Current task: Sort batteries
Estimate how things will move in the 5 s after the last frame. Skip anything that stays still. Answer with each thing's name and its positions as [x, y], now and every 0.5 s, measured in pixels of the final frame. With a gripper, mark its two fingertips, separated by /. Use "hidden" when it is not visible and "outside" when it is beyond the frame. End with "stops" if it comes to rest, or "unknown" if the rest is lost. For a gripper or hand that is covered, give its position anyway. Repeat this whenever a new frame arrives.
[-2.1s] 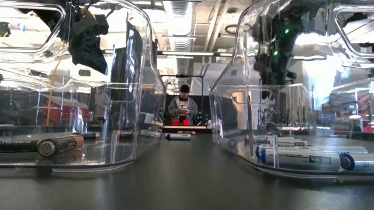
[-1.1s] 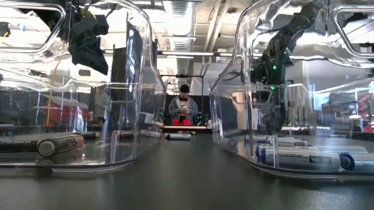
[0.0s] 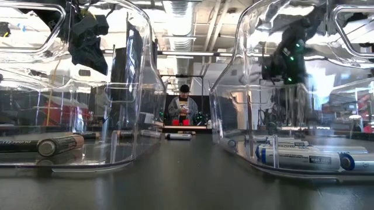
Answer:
black and copper battery: [300, 136] [300, 136] [300, 136] [299, 126] [277, 96] [226, 50] [154, 28] [113, 52] [95, 93] [96, 93] [96, 102]
right gripper: [285, 124]/[300, 124] [295, 138]/[305, 138] [297, 138]/[303, 138] [296, 128]/[302, 128] [275, 99]/[281, 98] [226, 53]/[230, 51] [154, 32]/[158, 28] [115, 58]/[119, 54] [101, 103]/[105, 99] stops

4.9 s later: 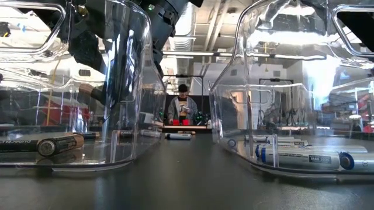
black and copper battery: [96, 93] [96, 135] [91, 136] stops
right gripper: [102, 104]/[106, 99] [99, 102]/[113, 107] [96, 101]/[113, 106] [111, 72]/[127, 77] [125, 43]/[141, 49] [176, 59]/[180, 59] [177, 81]/[181, 83] [178, 110]/[182, 112] [179, 126]/[183, 126] [185, 134]/[187, 132] [187, 134]/[187, 132]

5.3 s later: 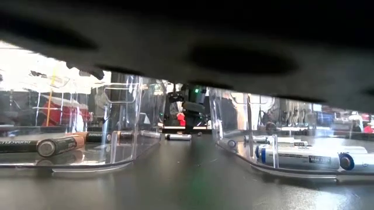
right gripper: [189, 135]/[187, 132] [192, 134]/[189, 132] [191, 131]/[188, 130] [189, 127]/[185, 126] [186, 123]/[183, 122] [191, 132]/[187, 131] [192, 134]/[188, 132] [190, 134]/[187, 132] [191, 134]/[188, 132] [195, 132]/[191, 130] [190, 124]/[187, 124]

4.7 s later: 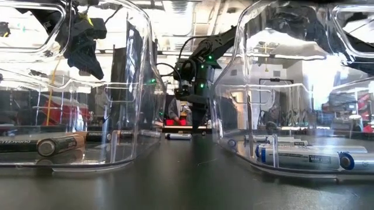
black and copper battery: [185, 132] [185, 132] [185, 132] [185, 132] [185, 132] [185, 132] [187, 130] [183, 115] [161, 79] [139, 43] [120, 65]
right gripper: [196, 131]/[193, 130] [186, 120]/[182, 120] [185, 132]/[183, 130] [186, 134]/[184, 132] [188, 134]/[185, 132] [189, 134]/[186, 132] [189, 132]/[187, 130] [185, 117]/[184, 115] [163, 82]/[163, 79] [140, 47]/[143, 43] [121, 70]/[124, 66]

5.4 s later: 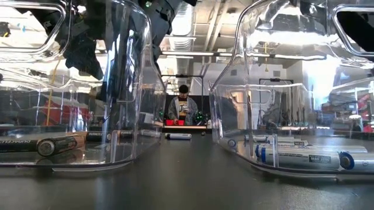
black and copper battery: [105, 94] [103, 110] [100, 125] [98, 138] stops
right gripper: [106, 101]/[110, 97] [103, 103]/[112, 101] [100, 105]/[114, 106] [104, 105]/[121, 107] [136, 98]/[148, 99] [167, 91]/[174, 91] [197, 87]/[201, 87] [220, 95]/[230, 96] [223, 105]/[237, 107] [204, 109]/[220, 113] [188, 111]/[204, 115]

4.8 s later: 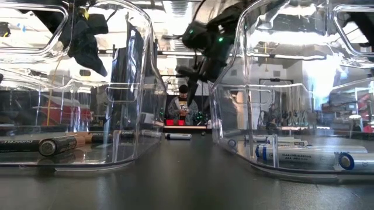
black and copper battery: [203, 134] [203, 134] [203, 134] [203, 134] [203, 134] [201, 124] [198, 108] [194, 92] [175, 75] [151, 57] [127, 40]
left gripper: [106, 76]/[103, 76] [103, 79]/[101, 78] [101, 81]/[98, 79] stops
right gripper: [188, 107]/[203, 111] [190, 118]/[206, 120] [192, 129]/[209, 129] [195, 134]/[210, 134] [199, 135]/[207, 135] [198, 126]/[204, 126] [195, 110]/[200, 110] [192, 94]/[197, 94] [172, 77]/[178, 77] [148, 59]/[155, 59] [124, 42]/[131, 42]

